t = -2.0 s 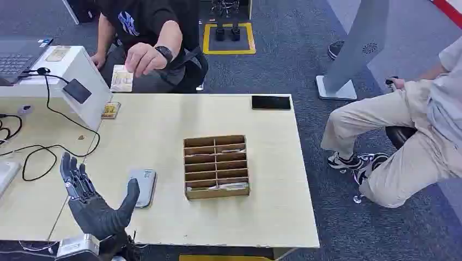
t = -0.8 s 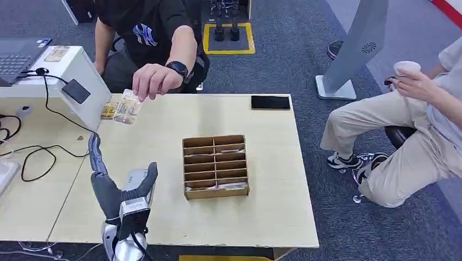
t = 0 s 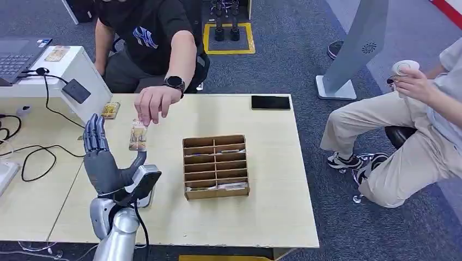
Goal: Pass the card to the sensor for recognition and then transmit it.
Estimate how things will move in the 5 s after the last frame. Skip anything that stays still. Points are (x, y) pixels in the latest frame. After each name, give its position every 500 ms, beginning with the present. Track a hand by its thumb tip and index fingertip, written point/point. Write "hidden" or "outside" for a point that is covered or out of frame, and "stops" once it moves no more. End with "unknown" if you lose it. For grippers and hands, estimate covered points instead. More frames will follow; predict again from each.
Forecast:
pale printed card: (139, 135) (125, 133) (110, 133) (106, 140) (103, 147) (99, 154) (112, 164) (123, 173) (132, 182) (138, 182) (140, 180)
light grey card reader: (141, 188) (141, 188) (141, 188) (143, 186) (146, 183) (148, 181) (145, 183) (142, 183) stops
white handheld controller: (406, 69) (407, 69) (409, 75) (404, 94) (399, 114) (395, 133) (391, 139) (388, 141) (386, 141) (385, 142) (390, 126)
robot hand: (142, 151)/(102, 118) (130, 143)/(102, 115) (112, 135)/(110, 130) (109, 141)/(108, 137) (107, 148)/(106, 144) (105, 154)/(105, 151) (112, 166)/(111, 163) (122, 176)/(121, 172) (134, 184)/(132, 180) (143, 187)/(140, 182) (146, 187)/(143, 182)
human hand (man in black, with watch) on the right: (140, 118)/(145, 125) (131, 118)/(136, 124) (123, 117)/(123, 121) (128, 130)/(129, 136) (134, 142)/(135, 151) (139, 155)/(141, 167) (138, 156)/(139, 168) stops
seated operator's nearer hand (right in image): (401, 69)/(393, 78) (403, 70)/(393, 78) (403, 76)/(395, 82) (401, 94)/(393, 101) (398, 113)/(391, 121) (396, 132)/(389, 140) (395, 136)/(387, 142) (393, 137)/(385, 143) (391, 136)/(382, 142) (390, 137)/(381, 143) (394, 123)/(384, 127)

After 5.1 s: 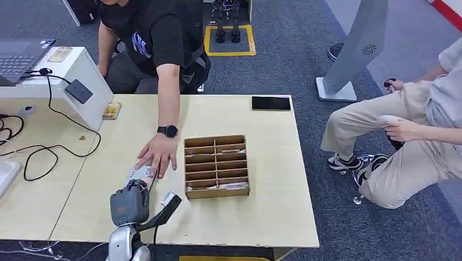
pale printed card: (140, 180) (151, 176) (161, 172) (168, 165) (157, 147) (147, 128) (136, 114) (115, 112) (110, 111) stops
white handheld controller: (391, 122) (392, 104) (392, 87) (392, 73) (391, 72) (389, 71) (415, 73) (451, 77) hidden hidden hidden
robot hand: (146, 187)/(143, 182) (155, 182)/(152, 177) (163, 177)/(161, 172) (169, 170)/(166, 164) (159, 152)/(155, 146) (150, 135)/(144, 129) (144, 128)/(121, 117) (142, 127)/(103, 117) (140, 132)/(92, 116) (143, 152)/(83, 123) (177, 172)/(148, 142)
human hand (man in black, with watch) on the right: (138, 157)/(136, 168) (145, 156)/(147, 167) (151, 155)/(158, 165) (156, 151)/(166, 161) (155, 137)/(161, 145) (154, 123)/(156, 129) (142, 107)/(140, 117) (113, 107)/(110, 120) (118, 114)/(120, 123) (132, 147)/(132, 157) (158, 152)/(164, 157)
seated operator's nearer hand (right in image): (395, 120)/(385, 123) (397, 102)/(384, 106) (398, 84)/(383, 89) (399, 69)/(381, 75) (396, 66)/(379, 74) (393, 64)/(377, 74) (417, 66)/(404, 77) (450, 73)/(444, 83) outside outside outside

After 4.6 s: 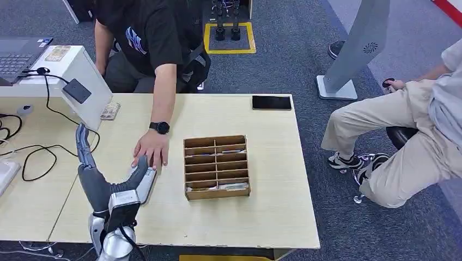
yellow printed card: (202, 190) hidden hidden hidden hidden hidden hidden hidden (226, 191) (225, 193) (224, 214)
white handheld controller: hidden hidden (453, 66) (449, 74) (440, 81) (429, 78) (426, 74) (426, 72) (426, 69) (425, 71) (424, 73)
robot hand: (144, 156)/(82, 125) (185, 176)/(165, 146) (217, 194)/(227, 164) (221, 203)/(239, 171) (221, 209)/(242, 177) (219, 210)/(239, 183) (219, 206)/(236, 177) (221, 202)/(233, 167) (222, 197)/(230, 158) (213, 188)/(207, 149) (212, 190)/(210, 151)
human hand (man in black, with watch) on the right: (134, 154)/(134, 166) (164, 152)/(171, 155) (184, 152)/(194, 148) (184, 153)/(194, 148) (182, 151)/(192, 148) (180, 150)/(191, 148) (179, 150)/(190, 148) (179, 150)/(190, 148) (178, 150)/(190, 148) stops
seated operator's nearer hand (right in image): outside outside (446, 64)/(443, 75) (441, 70)/(437, 78) (435, 75)/(428, 82) (425, 74)/(421, 82) (421, 71)/(419, 80) (420, 70)/(418, 78) (419, 68)/(417, 77) (418, 70)/(416, 79) (417, 73)/(415, 82)

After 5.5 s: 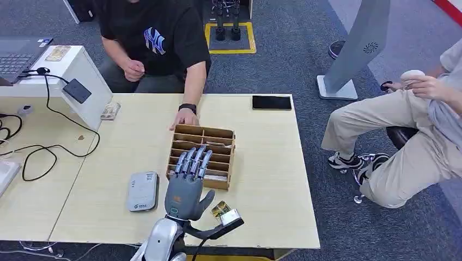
pale printed card: (110, 111) (110, 111) (125, 145) (150, 209) (183, 204) (145, 207) (118, 205) (116, 205) (116, 205) (108, 191) (100, 176)
light grey card reader: (142, 191) (142, 191) (142, 191) (142, 191) (138, 192) (133, 192) stops
white handheld controller: (414, 77) (406, 82) (394, 91) (382, 99) (382, 99) (382, 99) (384, 98) (385, 97) stops
robot hand: (212, 191)/(210, 151) (208, 190)/(204, 150) (201, 189)/(195, 147) (190, 185)/(179, 144) (180, 184)/(168, 146) (178, 185)/(166, 148) (178, 184)/(166, 149) (177, 181)/(168, 157) (175, 177)/(173, 169) stops
human hand (man in black, with watch) on the right: (171, 129)/(180, 133) (191, 126)/(197, 131) (191, 126)/(197, 131) (191, 126)/(197, 131) (188, 126)/(196, 132) (185, 127)/(193, 133) (181, 129)/(190, 135) (179, 130)/(188, 136) stops
human hand (man in black) on the left: (143, 70)/(141, 74) (121, 103)/(114, 107) (127, 137)/(123, 141) (142, 204)/(139, 211) (173, 210)/(171, 217) (134, 209)/(130, 216) (105, 203)/(99, 209) (103, 202)/(97, 208) (103, 202)/(97, 208) (92, 187)/(92, 194) (81, 172)/(87, 179)
seated operator's nearer hand (right in image): (409, 78)/(406, 87) (403, 83)/(398, 92) (392, 91)/(387, 99) (382, 98)/(376, 106) (382, 99)/(376, 107) (382, 99)/(376, 107) (383, 97)/(377, 105) (384, 97)/(377, 105) (385, 97)/(378, 105) (387, 93)/(379, 102) (389, 89)/(380, 100)

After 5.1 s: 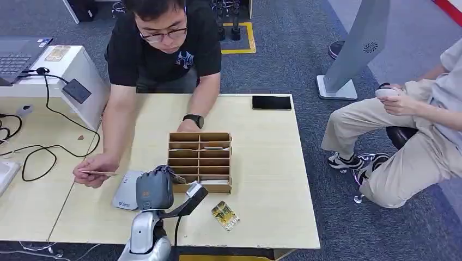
pale printed card: (99, 173) (140, 121) (143, 124) (146, 125) (148, 126) (150, 128) (153, 141) (157, 157) (154, 145) (148, 114) (163, 121)
white handheld controller: (388, 94) (388, 94) (388, 94) (392, 92) (400, 89) (406, 85) (408, 85) (411, 86) (413, 86) (423, 83) (438, 80)
robot hand: (174, 180)/(173, 172) (170, 178)/(172, 172) (166, 177)/(168, 171) (161, 175)/(165, 171) (156, 173)/(163, 170) (150, 170)/(157, 167) (143, 167)/(150, 164) (145, 168)/(148, 162) (154, 170)/(135, 155) (162, 173)/(118, 148) (164, 175)/(120, 147)
human hand (man in black) on the left: (79, 169)/(86, 177) (135, 126)/(143, 131) (139, 129)/(146, 130) (143, 130)/(149, 130) (145, 133)/(150, 134) (147, 137)/(151, 140) (152, 150)/(158, 155) (159, 169)/(165, 177) (155, 155)/(161, 160) (149, 119)/(151, 122) (166, 121)/(164, 128)
seated operator's nearer hand (right in image): (390, 89)/(380, 99) (393, 87)/(379, 99) (393, 86)/(379, 98) (396, 86)/(383, 97) (406, 82)/(386, 92) (414, 77)/(385, 87) (417, 77)/(387, 87) (419, 79)/(389, 87) (422, 80)/(394, 87) (426, 77)/(409, 86) (429, 74)/(424, 85)

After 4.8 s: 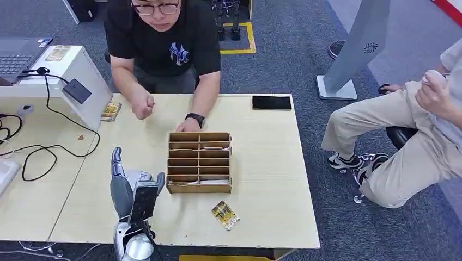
pale printed card: (147, 102) (186, 148) (216, 185) (214, 187) (215, 187) (216, 188) (218, 190) (221, 192) stops
white handheld controller: (435, 80) (441, 81) (443, 82) (434, 85) (424, 90) (415, 95) (406, 98) (402, 99) stops
robot hand: (162, 173)/(118, 148) (168, 178)/(124, 145) (174, 183)/(129, 144) (176, 186)/(133, 144) (180, 191)/(150, 151) (184, 197)/(167, 157) (187, 200)/(177, 161) (187, 201)/(179, 162) (186, 201)/(181, 166) (184, 195)/(181, 178) (183, 193)/(182, 185)
human hand (man in black, with watch) on the right: (176, 133)/(185, 138) (177, 133)/(186, 138) (178, 133)/(186, 138) (178, 133)/(186, 138) (195, 133)/(205, 144) (211, 133)/(224, 150) (221, 134)/(238, 153) (219, 137)/(241, 152) (217, 137)/(241, 152) stops
human hand (man in black) on the left: (151, 103)/(150, 110) (189, 148)/(185, 154) (211, 170)/(205, 175) (170, 96)/(171, 101) (173, 110)/(171, 117) (176, 124)/(170, 133) (179, 133)/(171, 143) (181, 134)/(173, 145) stops
seated operator's nearer hand (right in image): (427, 74)/(422, 85) (433, 74)/(427, 86) (435, 75)/(430, 87) (424, 80)/(420, 92) (417, 86)/(412, 94) (410, 92)/(403, 97) (404, 96)/(397, 101) (400, 97)/(394, 105) stops

